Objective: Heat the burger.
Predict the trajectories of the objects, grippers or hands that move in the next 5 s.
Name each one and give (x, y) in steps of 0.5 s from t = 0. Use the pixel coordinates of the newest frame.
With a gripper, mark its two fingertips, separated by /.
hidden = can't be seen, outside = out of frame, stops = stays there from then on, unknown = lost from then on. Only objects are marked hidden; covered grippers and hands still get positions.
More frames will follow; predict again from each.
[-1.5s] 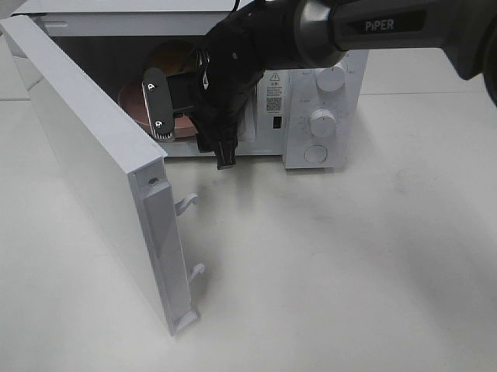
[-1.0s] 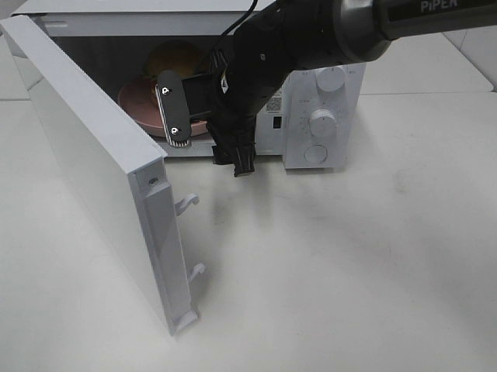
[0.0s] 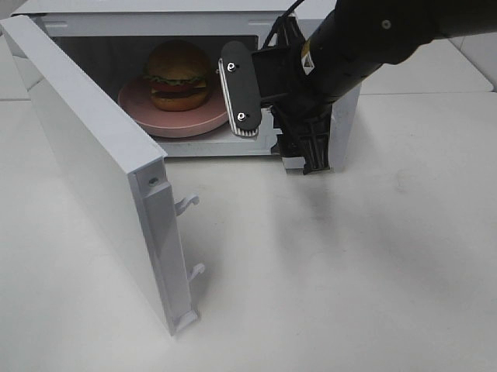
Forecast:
right gripper: (282, 147)/(280, 93) (333, 163)/(343, 110) (384, 179)/(407, 127) (435, 195)/(471, 144) outside outside outside outside outside outside outside

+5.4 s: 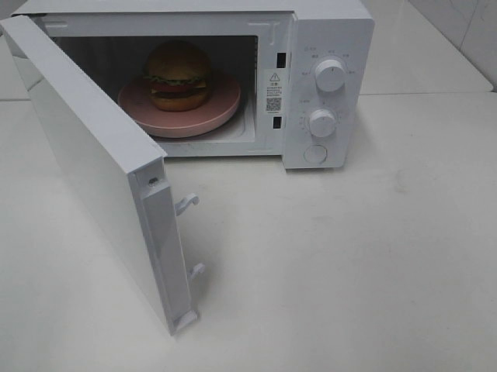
white microwave door: (99, 164) (99, 164) (99, 164) (99, 164) (99, 164) (99, 164) (126, 141) (152, 118) (158, 107) (160, 99) (162, 95)
left gripper: outside outside outside outside outside outside outside (148, 97)/(154, 99) (174, 92)/(181, 94) (208, 86)/(214, 88) (226, 84)/(233, 85)

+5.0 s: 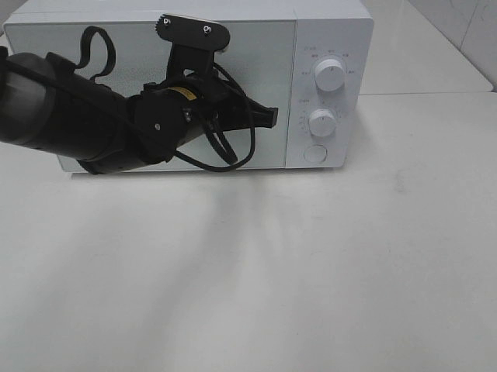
left gripper: (226, 84)/(233, 85) (227, 127)/(234, 129) (229, 169)/(235, 173) (230, 204)/(235, 208) outside outside outside outside outside outside outside

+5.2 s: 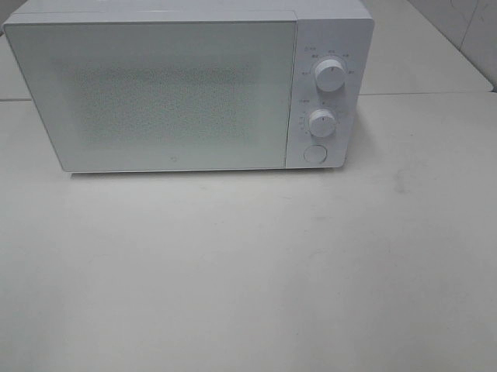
right gripper: outside outside outside outside outside outside outside (389, 71)/(451, 56) (366, 85)/(424, 76) (343, 98)/(398, 96) (331, 115)/(382, 113)

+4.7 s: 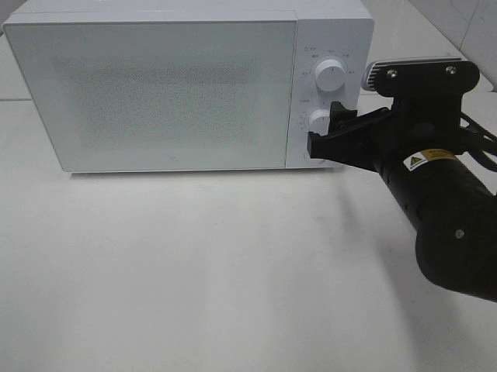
right gripper: (335, 108)/(388, 106) (328, 121)/(378, 120) (319, 131)/(366, 130) (304, 129)/(350, 129) (300, 127)/(346, 127) (297, 121)/(343, 122) (302, 120)/(340, 121) (307, 119)/(336, 120) (309, 118)/(335, 121) (310, 116)/(334, 124) (312, 114)/(333, 128)

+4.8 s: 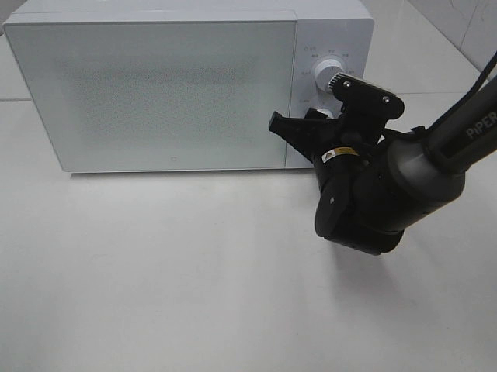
right gripper: (311, 115)/(334, 126) (314, 113)/(330, 131) (319, 110)/(326, 134) (323, 110)/(322, 134) (326, 111)/(318, 134) (326, 111)/(318, 134) (326, 111)/(318, 134) (323, 109)/(317, 137) (319, 108)/(319, 142) (315, 117)/(324, 135) (309, 142)/(330, 112)

